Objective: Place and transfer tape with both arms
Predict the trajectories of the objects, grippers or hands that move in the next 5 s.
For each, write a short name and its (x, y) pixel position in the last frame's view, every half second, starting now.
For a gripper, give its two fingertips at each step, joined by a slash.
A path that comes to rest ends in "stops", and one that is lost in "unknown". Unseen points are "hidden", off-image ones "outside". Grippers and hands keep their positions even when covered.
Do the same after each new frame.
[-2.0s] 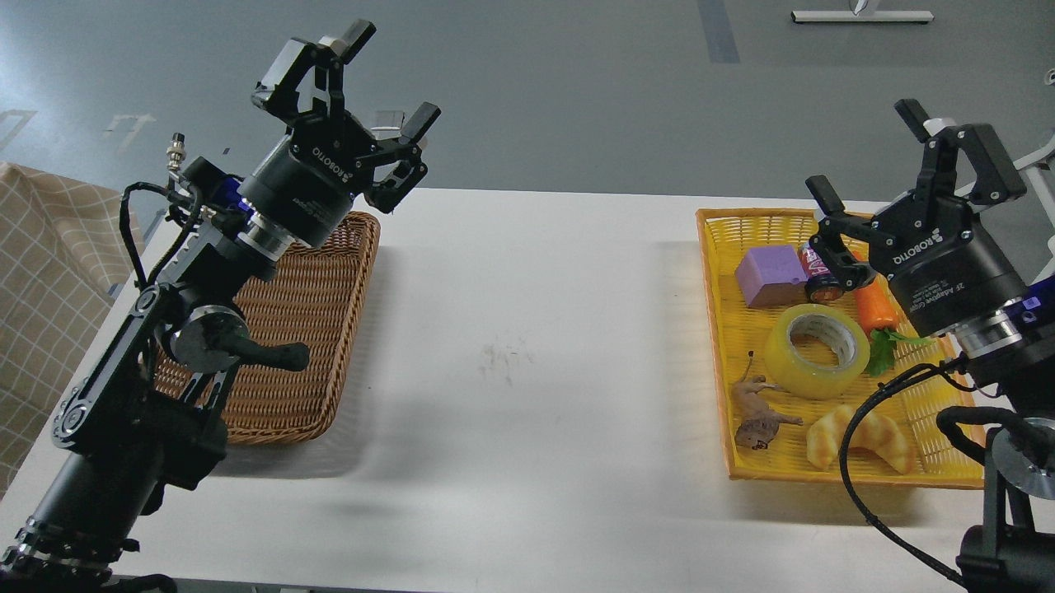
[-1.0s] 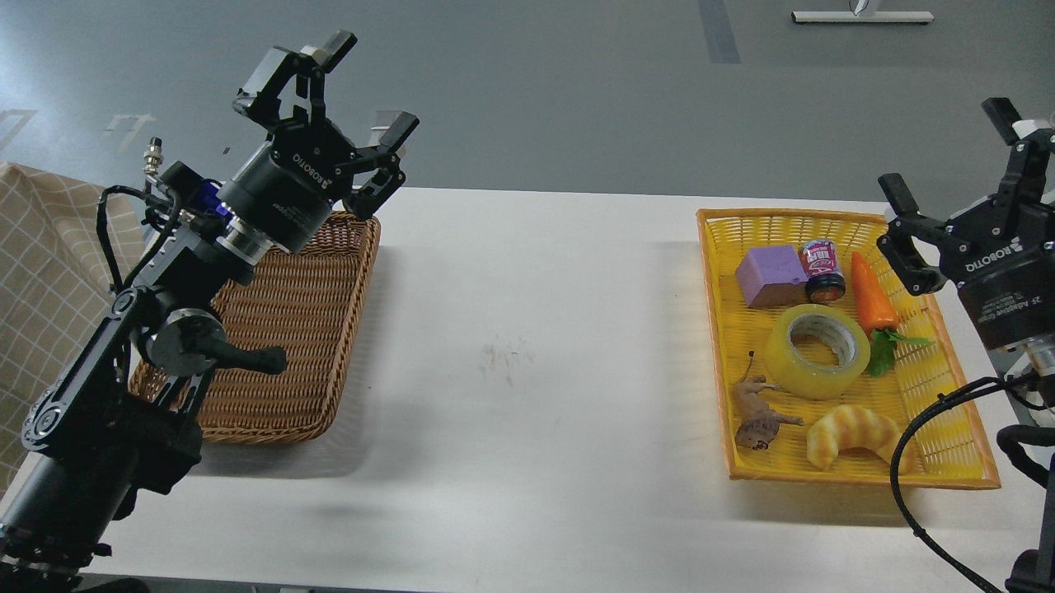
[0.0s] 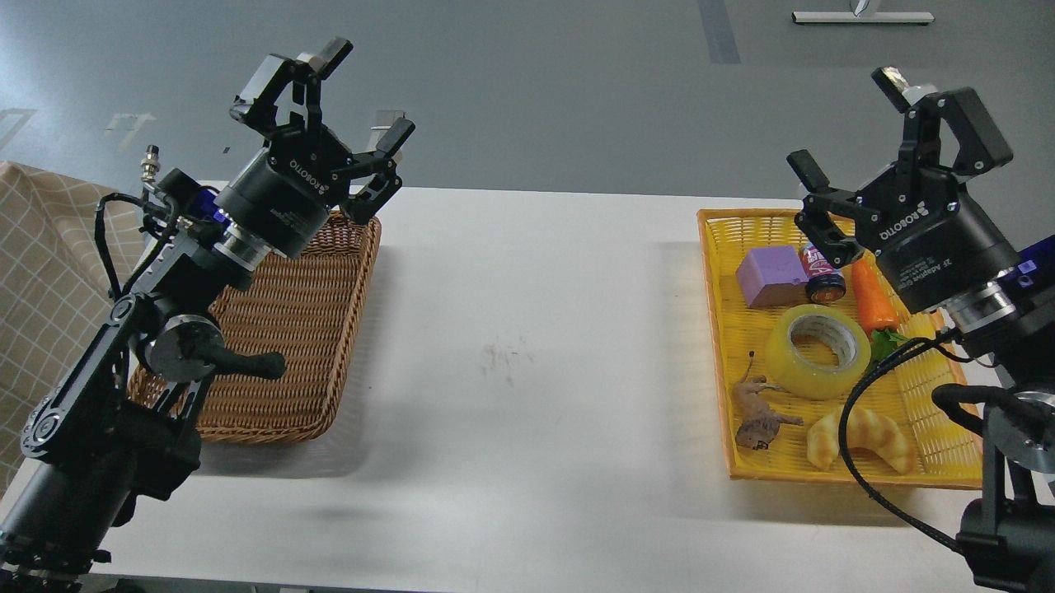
robot's left gripper: (343, 43)/(403, 117) (347, 42)/(403, 118) (348, 66)/(402, 139) (348, 59)/(403, 133) (348, 45)/(407, 120) (348, 49)/(407, 124) (347, 57)/(405, 131) (361, 53)/(420, 127) stops
robot's right gripper: (887, 69)/(804, 147) (781, 85)/(715, 165) (773, 81)/(710, 162) (785, 118)/(765, 188) (808, 160)/(847, 200) (816, 274)/(884, 265) (831, 268)/(897, 268) (857, 302)/(924, 307) (858, 342)/(924, 348) (856, 320)/(923, 326) (840, 306)/(906, 309)

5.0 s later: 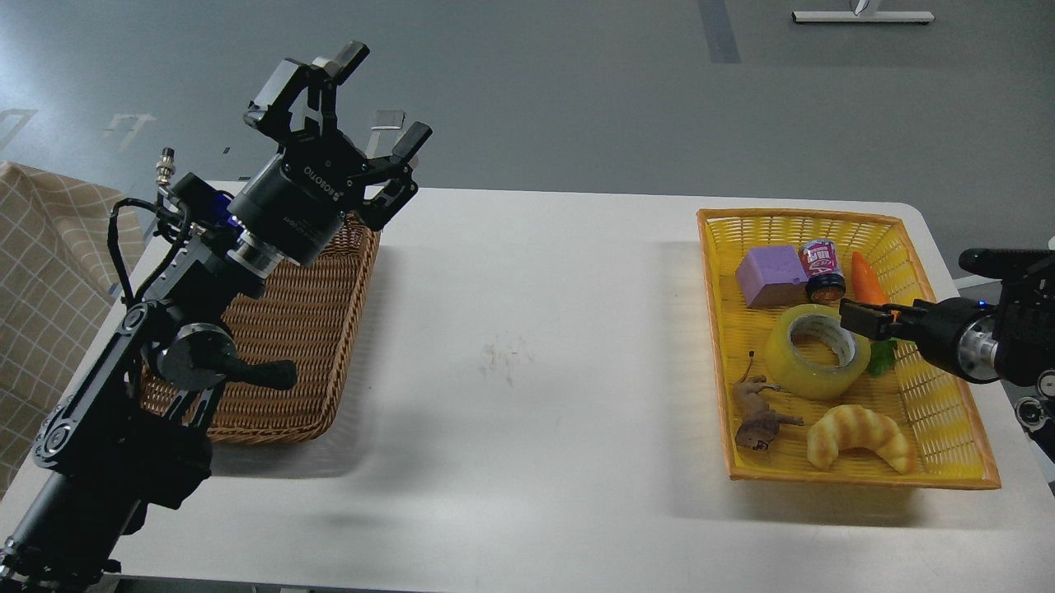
yellow tape roll: (818, 351) (818, 351) (818, 351) (818, 351) (818, 351) (818, 352) (818, 352) (815, 328) (731, 222) (598, 256) (562, 302)
robot's right gripper: (839, 307)/(905, 309) (822, 319)/(886, 321) (811, 339)/(875, 337) (815, 343)/(866, 341) (823, 346)/(860, 345) (828, 349)/(853, 348) (839, 347)/(853, 347) (836, 319)/(850, 319) (757, 206)/(770, 205) (596, 240)/(608, 237) (581, 306)/(592, 303)

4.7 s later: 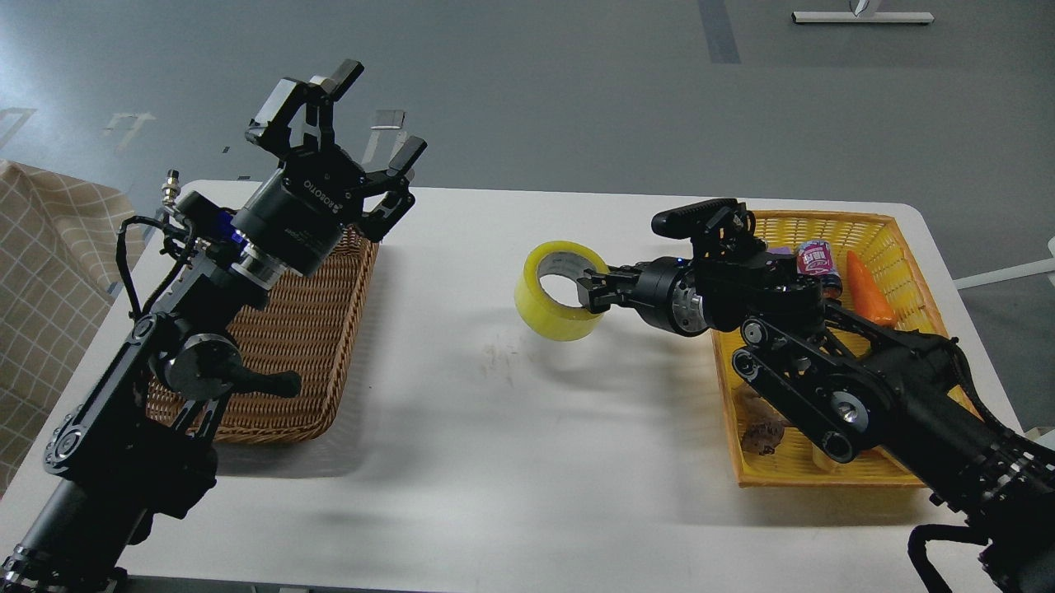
yellow tape roll: (564, 290) (560, 315) (556, 339) stops
robot's left gripper: (354, 65)/(414, 135) (350, 62)/(411, 132) (348, 61)/(410, 132) (348, 62)/(410, 132) (346, 61)/(408, 132) (346, 61)/(407, 131) (352, 54)/(411, 126) outside/(413, 72) outside/(417, 76) (335, 3)/(386, 83) (347, 21)/(372, 97)
robot's right gripper: (582, 286)/(594, 283) (573, 315)/(587, 311) (571, 324)/(589, 320) (564, 322)/(606, 313) (557, 275)/(614, 274) (613, 198)/(665, 210) (707, 54)/(706, 118) (799, 22)/(743, 104) (793, 14)/(723, 96) outside/(735, 79) (800, 2)/(734, 85)

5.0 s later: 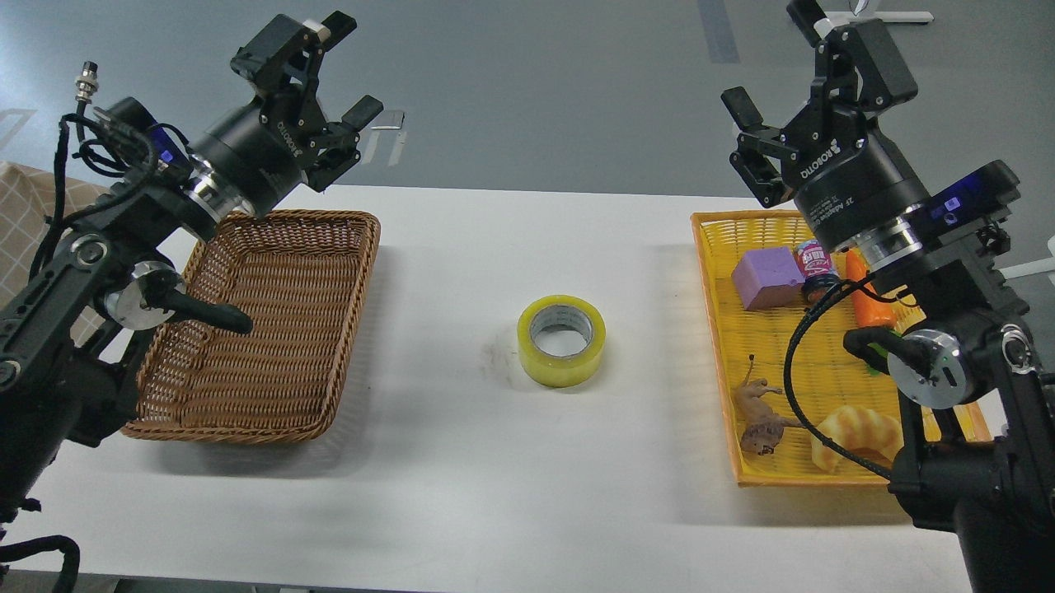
robot's left gripper: (348, 23)/(371, 98) (410, 90)/(390, 133) (477, 182)/(430, 188) (536, 235)/(483, 217) (559, 266)/(506, 238) (610, 288)/(556, 262) (591, 304)/(538, 282) (582, 310)/(534, 290) (572, 313)/(525, 295) stops
robot's right gripper: (799, 2)/(733, 85) outside/(716, 77) outside/(716, 58) outside/(718, 48) outside/(714, 66) (776, 1)/(714, 87) (776, 16)/(715, 99) stops

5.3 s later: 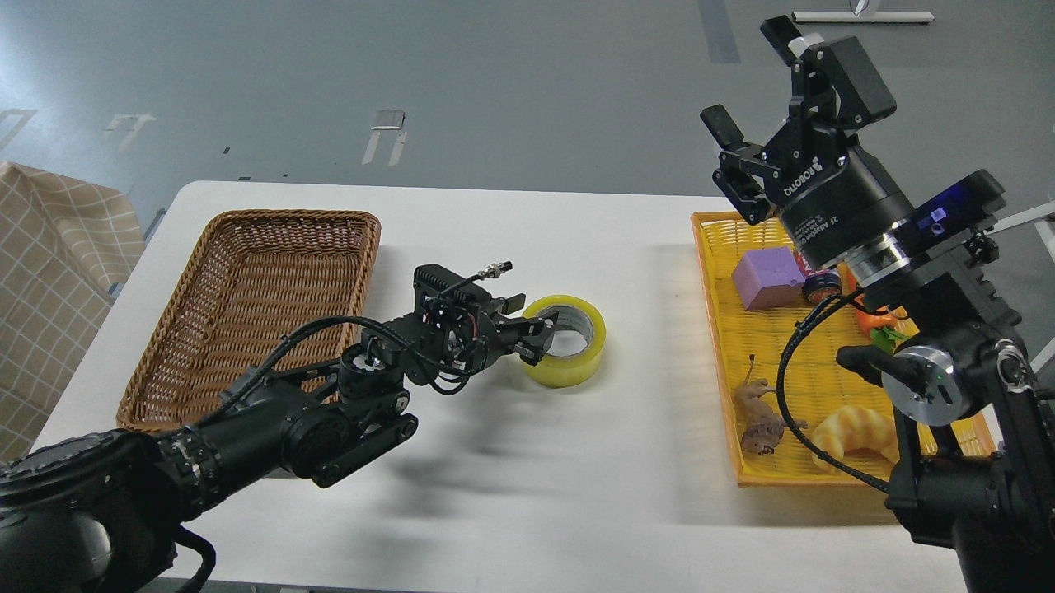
yellow tape roll: (562, 341) (557, 336) (572, 284) (512, 208) (419, 208) (308, 218) (290, 254) (286, 287) (280, 305) stops
robot's left gripper: (554, 315)/(530, 303) (541, 309)/(538, 307) (548, 263)/(548, 263) (488, 176)/(488, 176) (396, 179)/(396, 179) (283, 187)/(283, 187) (252, 251)/(252, 251) (269, 274)/(235, 259) (265, 254)/(210, 241) (285, 64)/(258, 99) outside
robot's right gripper: (773, 20)/(712, 103) (770, 28)/(712, 110) (767, 31)/(712, 111) (767, 26)/(712, 107) (770, 15)/(713, 97) (777, 16)/(720, 98) (775, 24)/(719, 105) (775, 27)/(720, 107) (777, 28)/(721, 108) (773, 26)/(718, 106) outside/(727, 72)

